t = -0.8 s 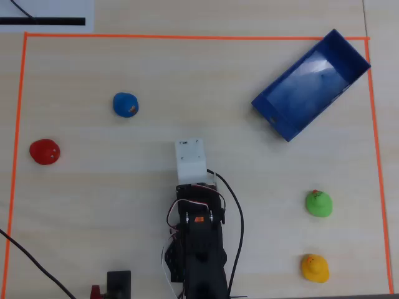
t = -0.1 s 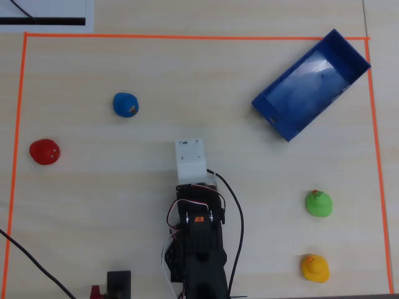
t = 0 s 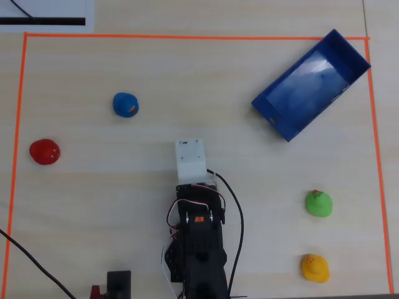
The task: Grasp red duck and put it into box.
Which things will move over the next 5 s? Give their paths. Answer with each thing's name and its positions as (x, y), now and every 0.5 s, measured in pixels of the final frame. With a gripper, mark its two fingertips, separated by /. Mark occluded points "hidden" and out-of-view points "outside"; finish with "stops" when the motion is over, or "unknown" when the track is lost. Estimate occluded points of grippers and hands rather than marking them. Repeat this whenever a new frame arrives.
gripper: (196, 187)/(194, 187) (196, 187)/(194, 187) (196, 187)/(194, 187) (197, 187)/(195, 187) (198, 187)/(195, 187) (186, 145)/(162, 153) (104, 136)/(85, 149) (88, 137)/(68, 150) (66, 137)/(44, 151) (49, 140)/(24, 156) (53, 140)/(34, 152)

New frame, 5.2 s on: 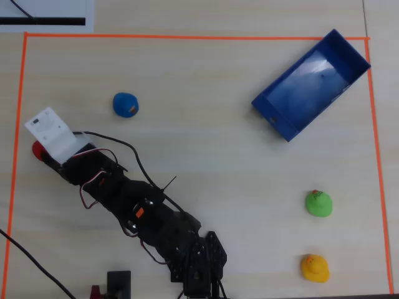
red duck: (47, 149) (71, 130) (163, 62) (283, 52) (323, 63) hidden hidden hidden (314, 83) stops
gripper: (53, 140)/(45, 146) (66, 129)/(61, 132) (195, 51)/(189, 49) (310, 55)/(307, 50) (334, 64)/(331, 60) (330, 82)/(326, 76) (330, 80)/(320, 62) (304, 53)/(304, 52) (207, 162)/(207, 162) (194, 180)/(194, 180) (194, 186)/(194, 186)

